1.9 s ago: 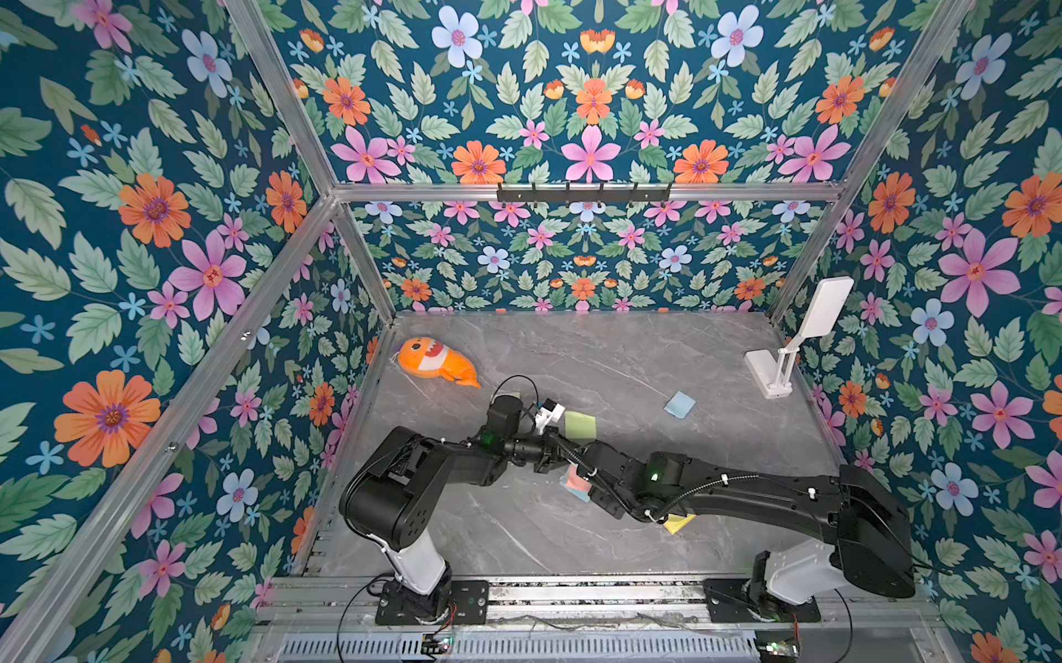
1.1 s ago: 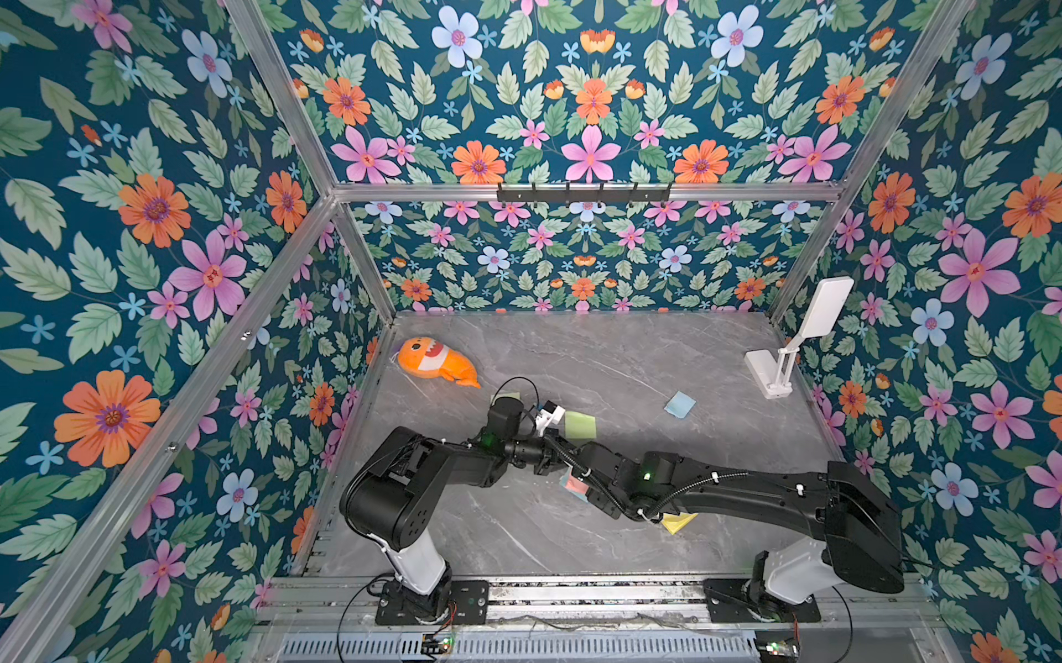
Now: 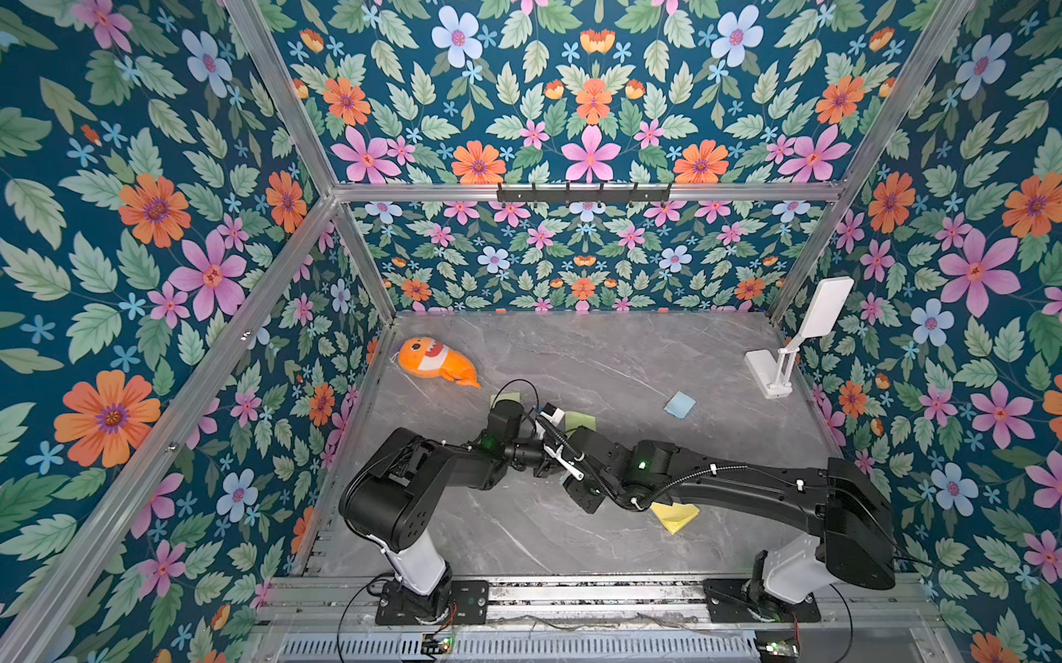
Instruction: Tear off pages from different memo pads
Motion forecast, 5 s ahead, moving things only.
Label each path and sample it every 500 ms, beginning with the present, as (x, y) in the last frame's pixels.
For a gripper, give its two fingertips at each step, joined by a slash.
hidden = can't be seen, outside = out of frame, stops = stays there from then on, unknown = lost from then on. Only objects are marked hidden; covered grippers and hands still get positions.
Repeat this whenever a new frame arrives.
robot's right gripper: (568, 488)/(580, 473) (573, 483)/(579, 476) (569, 482)/(576, 473) (573, 475)/(574, 474) (582, 464)/(583, 463) (577, 472)/(586, 463) (569, 482)/(581, 471) (569, 481)/(578, 472) (577, 468)/(578, 467) (566, 482)/(579, 472) (573, 475)/(582, 471)

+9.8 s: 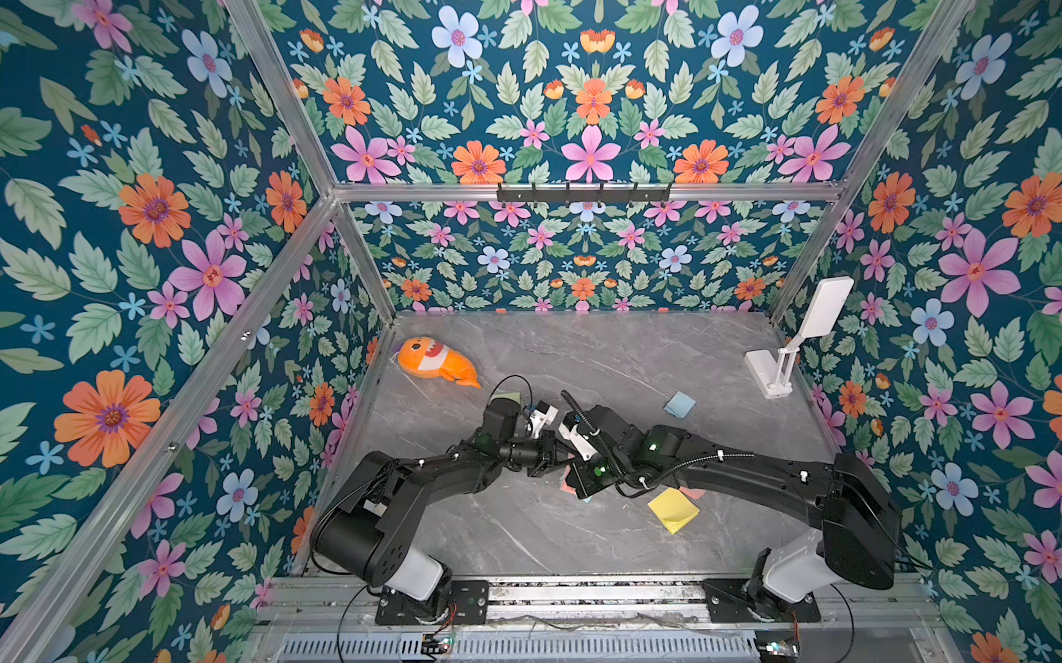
robot's left gripper: (581, 459)/(581, 458) (580, 460)/(581, 459) (579, 463)/(580, 462) (580, 464)/(580, 463) (579, 465)/(580, 464) (580, 464)/(580, 464) (580, 463)/(580, 462) (571, 442)/(578, 438) (533, 433)/(553, 438) (558, 441)/(577, 451) (582, 441)/(584, 442)
robot's right gripper: (567, 482)/(568, 482) (581, 471)/(581, 471) (591, 477)/(596, 473) (570, 490)/(578, 485) (571, 490)/(578, 486) (569, 488)/(575, 484) (576, 479)/(577, 478) (581, 453)/(582, 452) (574, 437)/(575, 436) (574, 433)/(574, 433) (576, 427)/(577, 426)

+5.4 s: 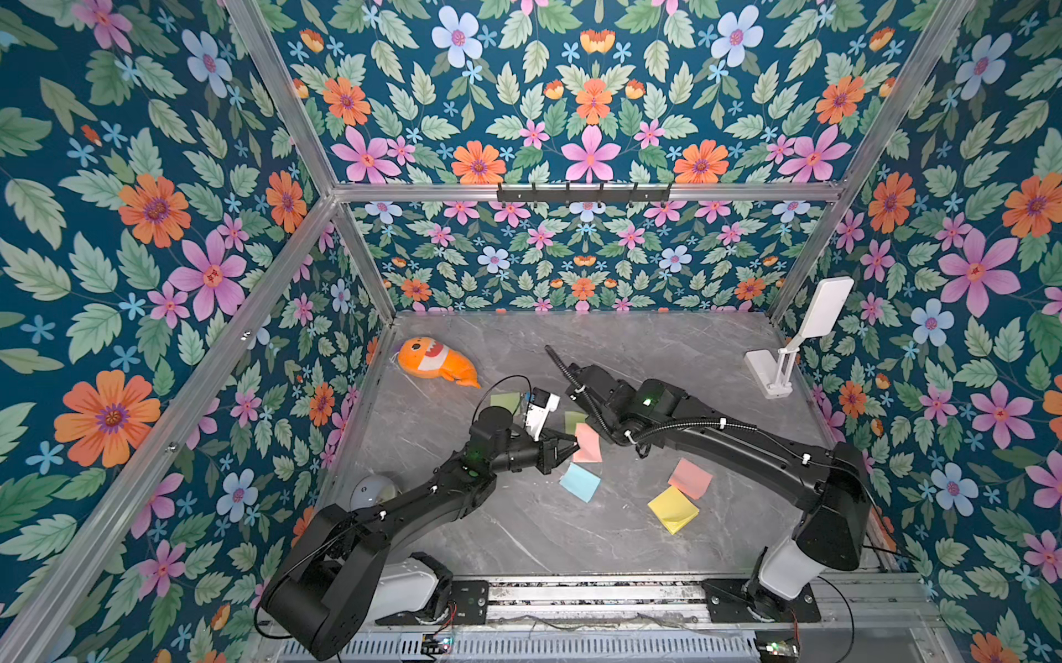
pink memo pad: (586, 443) (583, 446) (581, 450) (574, 456) (549, 473) (524, 490) (513, 492) stops
robot's left gripper: (583, 442)/(584, 442) (576, 441)/(577, 441) (579, 445)/(580, 445) (573, 456)/(574, 455) (546, 471)/(547, 470) (518, 496)/(519, 496) (496, 496)/(510, 492) (537, 433)/(556, 433) (630, 382)/(646, 384) (657, 392)/(670, 392) (662, 409)/(671, 408)
robot's right gripper: (612, 403)/(612, 403) (600, 438)/(614, 426) (578, 450)/(589, 438) (619, 412)/(620, 411) (614, 447)/(624, 442) (599, 430)/(620, 426) (608, 432)/(631, 428) (680, 429)/(706, 443) (684, 410)/(701, 427) (678, 405)/(684, 417) (679, 411)/(680, 412)

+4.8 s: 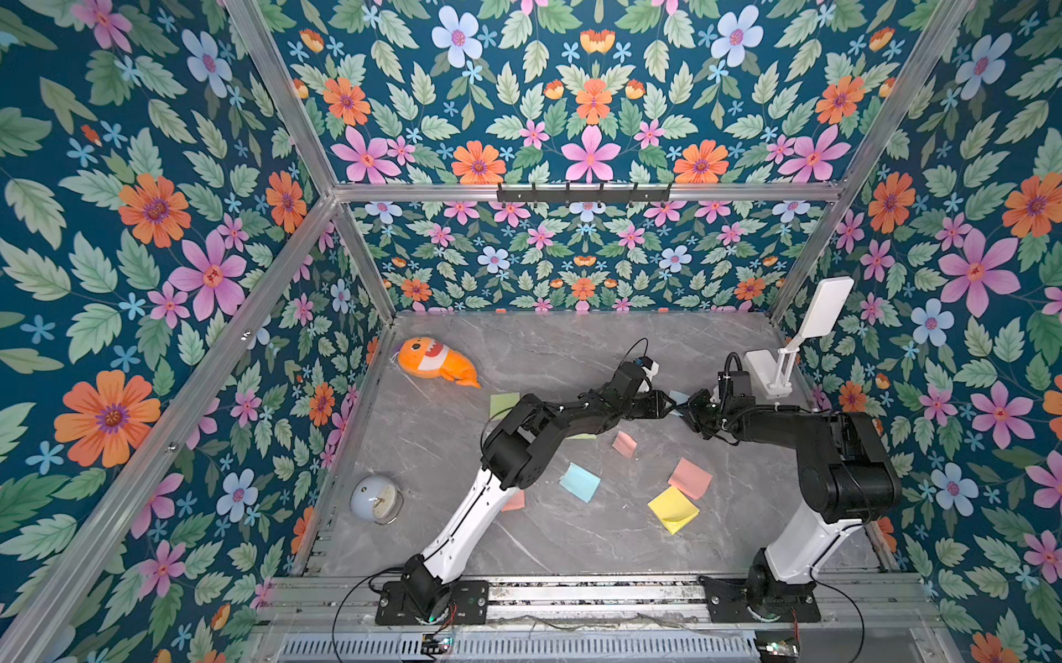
light blue memo pad: (679, 404) (677, 393) (614, 413) (604, 416) (603, 416) (592, 431) (589, 448) (589, 452) (590, 455) stops
robot's left gripper: (666, 407)/(675, 406) (635, 396)/(646, 395) (580, 407)/(596, 405) (589, 409)/(596, 405) (596, 405)/(598, 404) (586, 409)/(586, 409) (589, 436)/(589, 436) (592, 437)/(592, 437) (594, 440)/(594, 440) stops
robot's right gripper: (677, 408)/(681, 414) (680, 398)/(681, 399) (625, 417)/(625, 417) (613, 421)/(613, 421) (610, 421)/(610, 421) (614, 415)/(624, 424) (599, 469)/(615, 455) (596, 474)/(613, 456) (599, 464)/(610, 455) (601, 460)/(602, 459) (593, 469)/(594, 468)

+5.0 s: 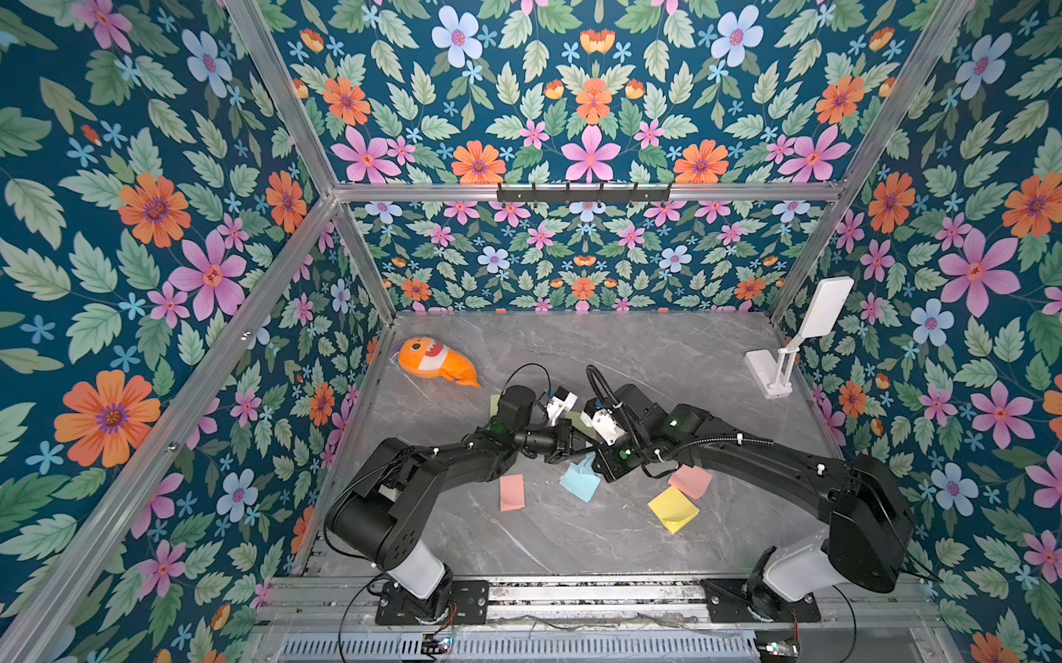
light blue memo pad: (591, 462) (591, 459) (591, 457) (591, 457) (591, 459) (591, 459) hidden hidden hidden (599, 439) (603, 440)
robot's left gripper: (599, 446)/(599, 446) (592, 445)/(592, 445) (592, 446)/(592, 445) (593, 445)/(593, 445) (594, 446)/(594, 446) (596, 445)/(596, 444) (596, 446)/(596, 446) (586, 442)/(594, 438) (578, 439)/(593, 445) (597, 431)/(598, 431) (598, 435)/(599, 435)
robot's right gripper: (593, 469)/(594, 468) (590, 472)/(601, 466) (598, 472)/(609, 465) (595, 471)/(605, 465) (593, 467)/(603, 461) (591, 463)/(599, 457) (597, 458)/(598, 458) (604, 449)/(604, 448) (602, 431)/(602, 430) (604, 430)/(605, 429) (621, 411)/(621, 410)

